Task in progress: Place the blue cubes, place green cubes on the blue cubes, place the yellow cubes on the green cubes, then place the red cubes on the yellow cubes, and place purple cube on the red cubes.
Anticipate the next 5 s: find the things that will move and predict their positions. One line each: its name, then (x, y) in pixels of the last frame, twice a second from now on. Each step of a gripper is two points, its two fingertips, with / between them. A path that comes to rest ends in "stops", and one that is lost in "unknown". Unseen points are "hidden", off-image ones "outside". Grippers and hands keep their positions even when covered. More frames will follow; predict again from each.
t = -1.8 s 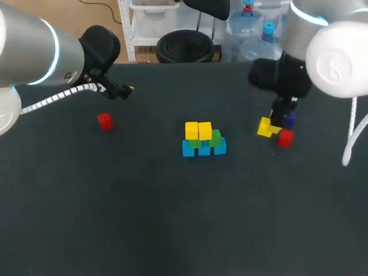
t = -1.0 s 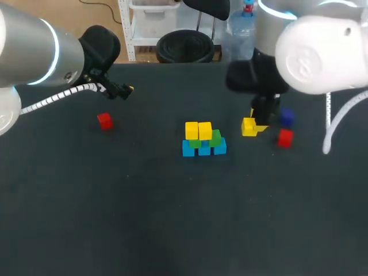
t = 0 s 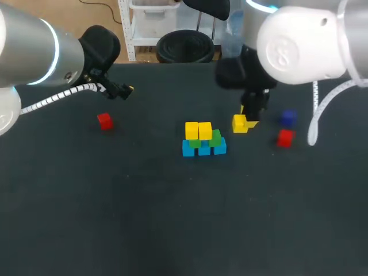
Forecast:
yellow cube: (240, 124) (230, 128) (224, 128) (221, 129) (220, 130) (219, 131) (218, 131) (218, 130) (218, 130) (238, 128) (268, 122)
right gripper: (250, 126)/(244, 114) (240, 129)/(234, 117) (233, 129)/(227, 117) (231, 131)/(224, 120) (230, 131)/(223, 120) (228, 132)/(221, 121) (227, 132)/(221, 121) (227, 132)/(220, 120) (227, 132)/(220, 120) (228, 135)/(219, 118) (237, 135)/(227, 112)

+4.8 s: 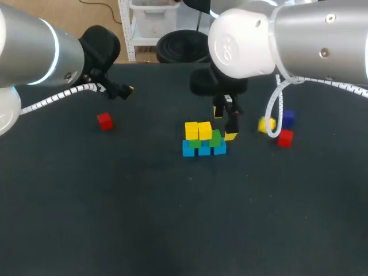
yellow cube: (267, 125) (271, 118) (273, 113) (273, 113) (273, 113) (267, 111) (259, 108) (250, 109) (237, 121) (230, 125) (226, 127)
right gripper: (230, 139)/(218, 116) (247, 130)/(242, 107) (264, 125)/(264, 102) (272, 122)/(274, 100) (272, 123)/(274, 104) (266, 119)/(267, 104) (259, 114)/(258, 101) (251, 115)/(248, 103) (239, 128)/(236, 115) (231, 132)/(228, 118) (227, 134)/(224, 121)

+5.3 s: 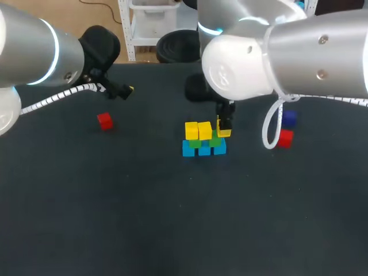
right gripper: (225, 135)/(222, 122) (222, 134)/(219, 121) (220, 135)/(218, 122) (219, 135)/(217, 122) (223, 134)/(221, 119) (232, 131)/(231, 113) (241, 128)/(241, 106) (256, 131)/(257, 107) (275, 140)/(276, 115) (284, 144)/(285, 121) (287, 147)/(287, 130)

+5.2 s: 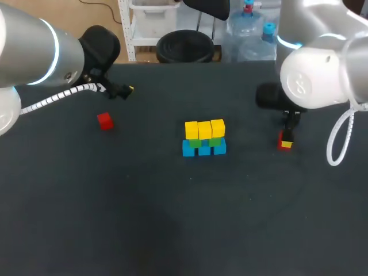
red cube: (285, 141) (282, 140) (264, 113) (243, 106) (221, 112) (216, 115) (212, 118) stops
right gripper: (286, 147)/(286, 134) (284, 142)/(284, 130) (267, 116)/(265, 103) (246, 109)/(243, 96) (225, 116)/(221, 102) (221, 118)/(216, 105) (216, 120)/(212, 108) (216, 121)/(212, 109) (216, 122)/(212, 110) (216, 122)/(210, 106) (216, 121)/(208, 99)

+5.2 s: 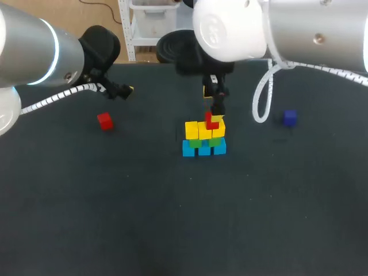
left gripper: (133, 89)/(118, 57) (133, 89)/(118, 57) (133, 89)/(118, 57) (133, 89)/(118, 57) (133, 89)/(118, 57) (133, 89)/(118, 57) (133, 89)/(118, 57) (123, 100)/(111, 68) (115, 112)/(106, 84) (108, 125)/(102, 99) (106, 126)/(103, 110)
right gripper: (216, 121)/(208, 96) (230, 103)/(222, 73) (235, 83)/(233, 49) (239, 81)/(242, 47) (243, 83)/(251, 49) (246, 81)/(262, 50) (252, 75)/(270, 44) stops

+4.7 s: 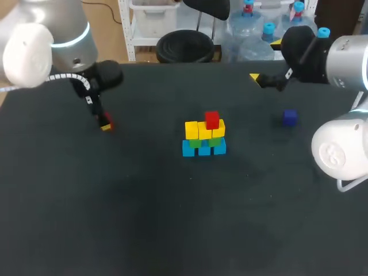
red cube: (105, 121) (105, 121) (127, 102) (154, 106) (181, 110) (190, 116) (195, 120) (196, 121) (198, 121) stops
left gripper: (107, 129)/(101, 103) (106, 125)/(104, 114) (125, 106)/(124, 95) (152, 110)/(152, 98) (179, 113)/(180, 101) (188, 120)/(190, 107) (193, 124)/(195, 111) (194, 125)/(196, 112) stops

